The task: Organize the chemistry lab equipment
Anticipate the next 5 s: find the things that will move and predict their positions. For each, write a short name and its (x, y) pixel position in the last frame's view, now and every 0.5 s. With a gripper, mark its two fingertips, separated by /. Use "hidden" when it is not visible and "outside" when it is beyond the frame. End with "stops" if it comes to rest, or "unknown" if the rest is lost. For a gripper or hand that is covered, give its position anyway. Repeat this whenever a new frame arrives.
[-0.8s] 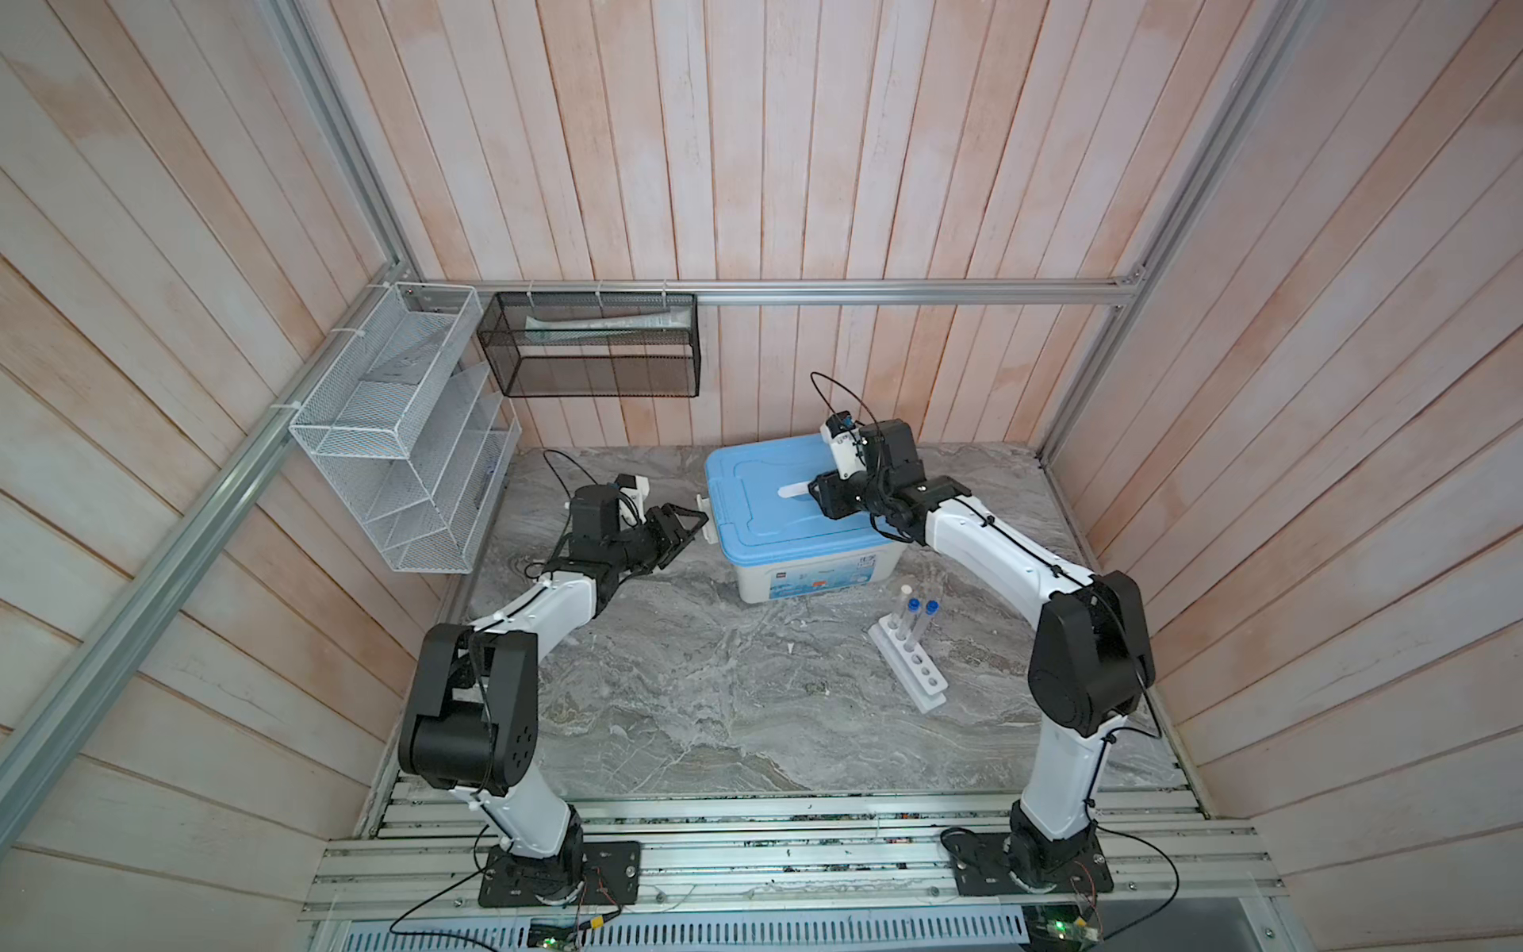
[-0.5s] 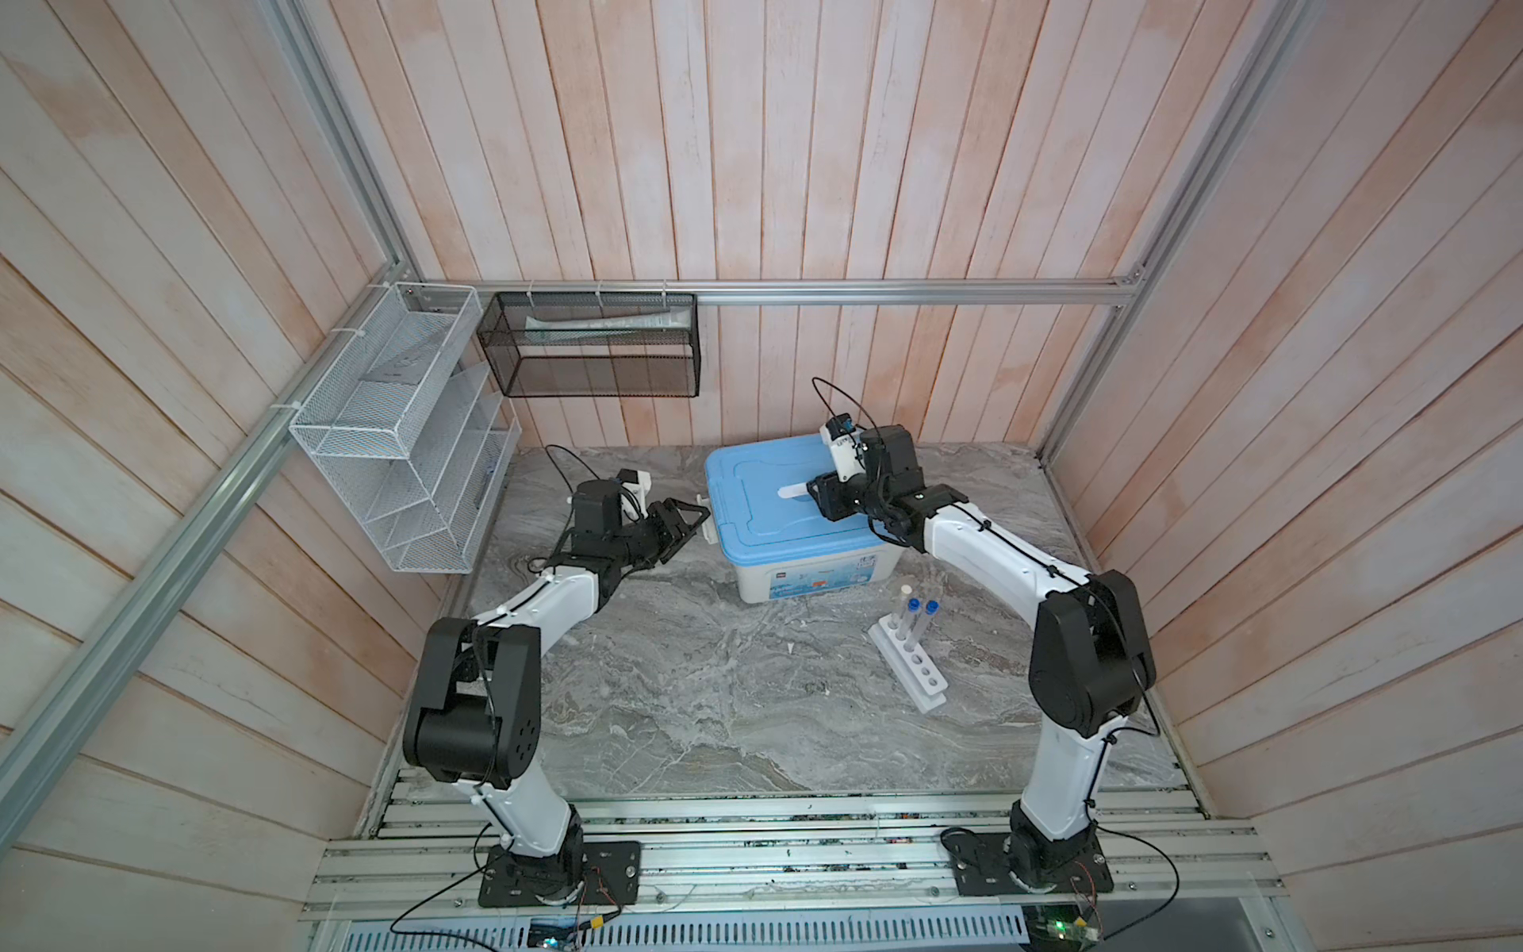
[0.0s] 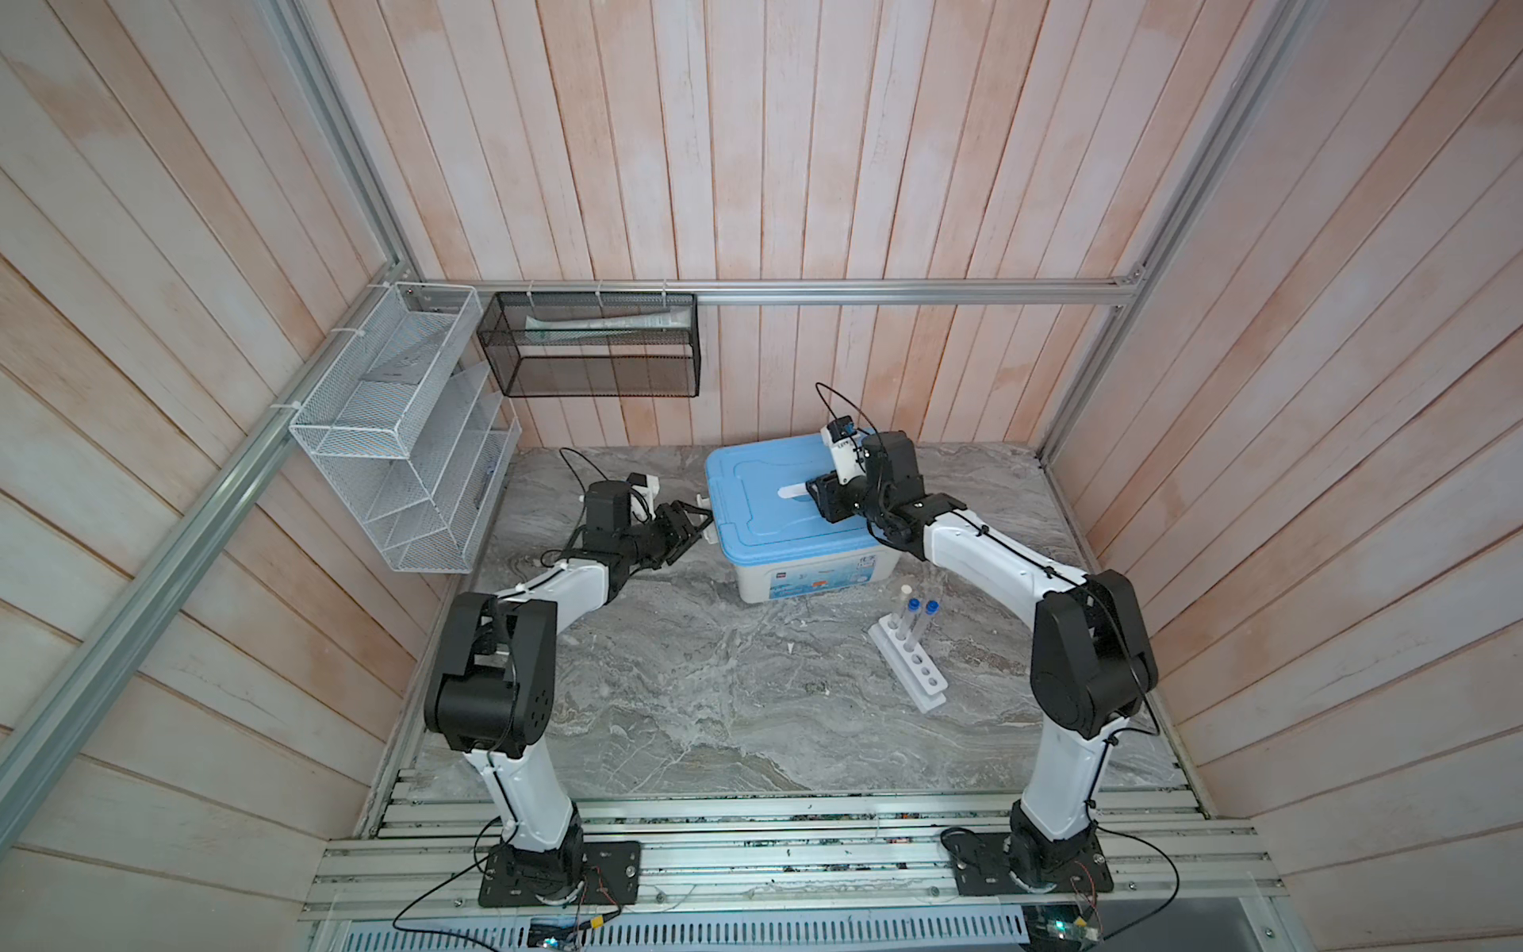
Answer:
left gripper: (712, 512)/(707, 521) (712, 512)/(707, 521) (716, 505)/(712, 512) (723, 502)/(719, 509) (726, 500)/(721, 507) (731, 496)/(726, 505) (733, 495)/(728, 505) (734, 494)/(730, 503) (670, 457)/(674, 462) (580, 506)/(593, 495) (553, 561)/(574, 538)
right gripper: (807, 488)/(811, 481) (807, 488)/(811, 481) (804, 488)/(809, 481) (802, 488)/(807, 481) (802, 488)/(807, 481) (800, 486)/(805, 479) (800, 486)/(804, 478) (800, 484)/(804, 477) (798, 489)/(804, 482) (863, 476)/(876, 476) (970, 505)/(993, 519)

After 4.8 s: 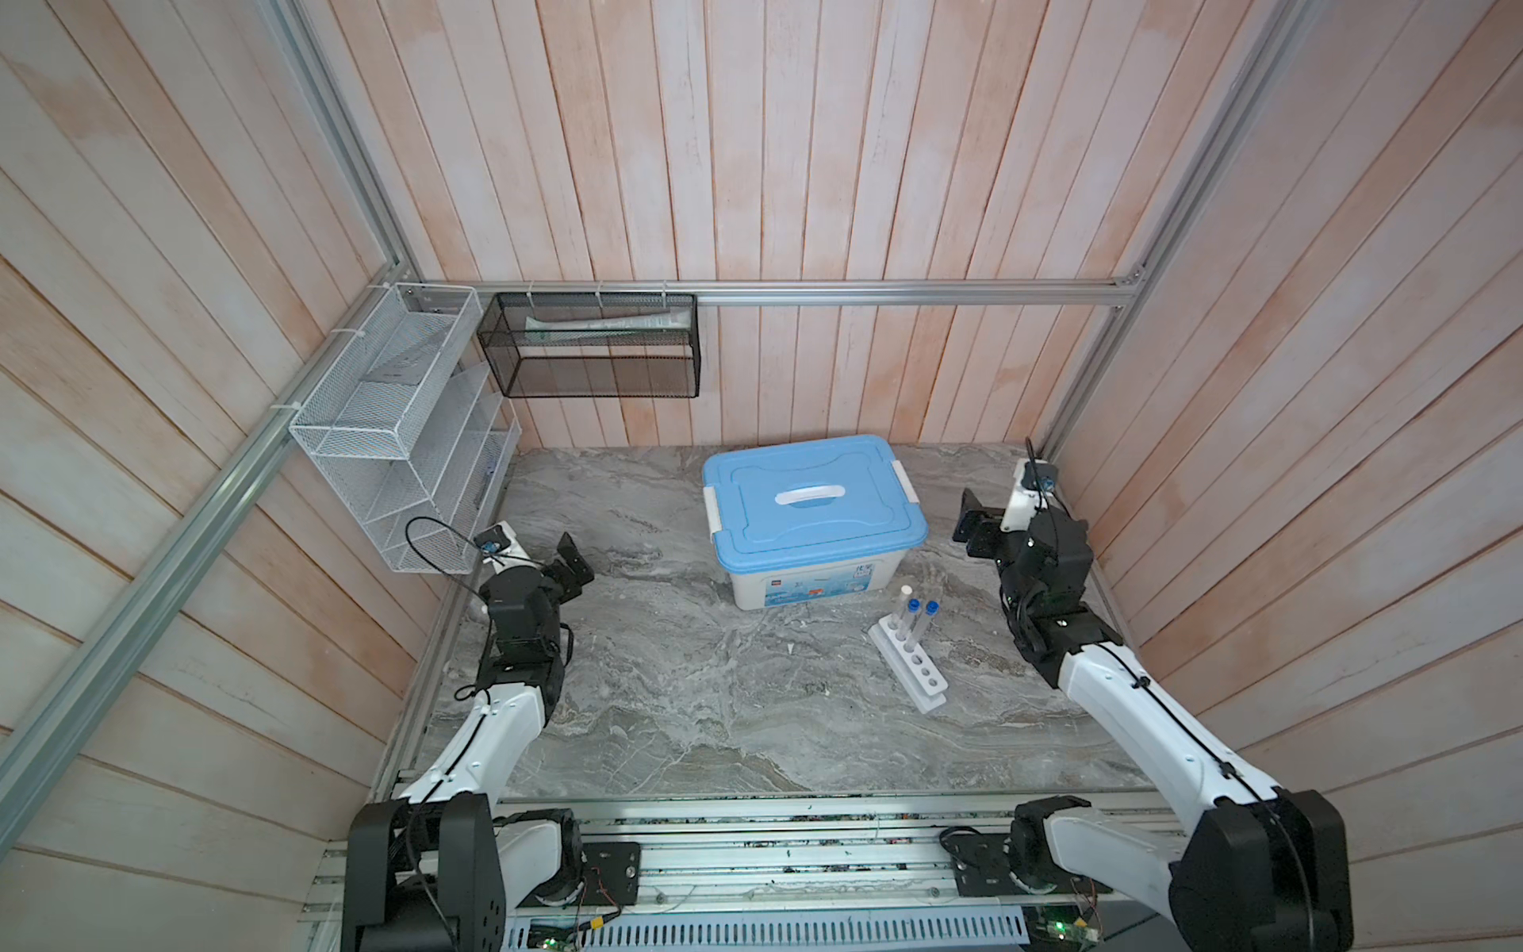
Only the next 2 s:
left gripper: (550, 559)/(566, 533) (557, 565)/(586, 546) (565, 570)/(605, 559) stops
right gripper: (966, 490)/(985, 507) (976, 526)/(1005, 538) (986, 562)/(1024, 570) stops

